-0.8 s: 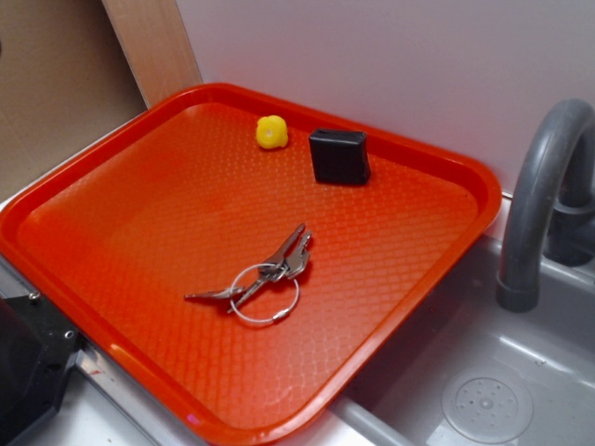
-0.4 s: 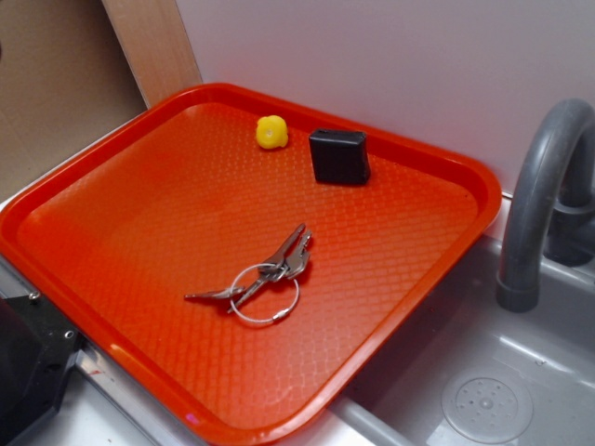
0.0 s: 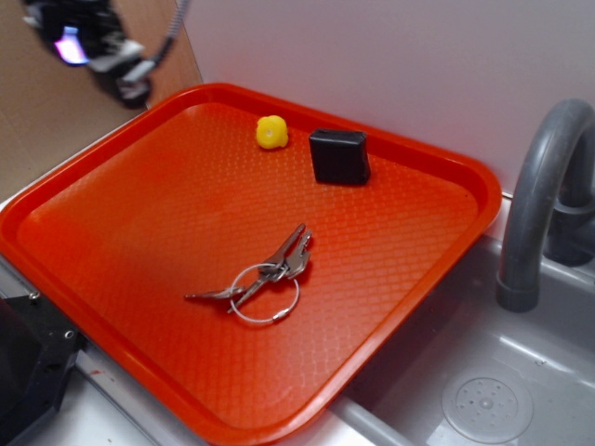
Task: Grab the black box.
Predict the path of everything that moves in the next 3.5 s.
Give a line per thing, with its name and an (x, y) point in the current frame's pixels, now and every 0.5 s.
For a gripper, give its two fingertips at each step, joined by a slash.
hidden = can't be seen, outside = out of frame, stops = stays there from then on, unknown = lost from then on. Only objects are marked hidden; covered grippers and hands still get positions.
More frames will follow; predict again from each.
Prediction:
black box: (339, 157) (339, 157) (339, 157) (339, 157) (339, 157) (325, 148) (254, 100) (183, 53)
robot's right gripper: (83, 61)/(129, 92) (232, 82)/(273, 114) (295, 87)/(336, 117) (339, 98)/(343, 141) (336, 110)/(326, 156) (334, 141)/(329, 187) (322, 161)/(325, 186) (193, 66)/(213, 88)

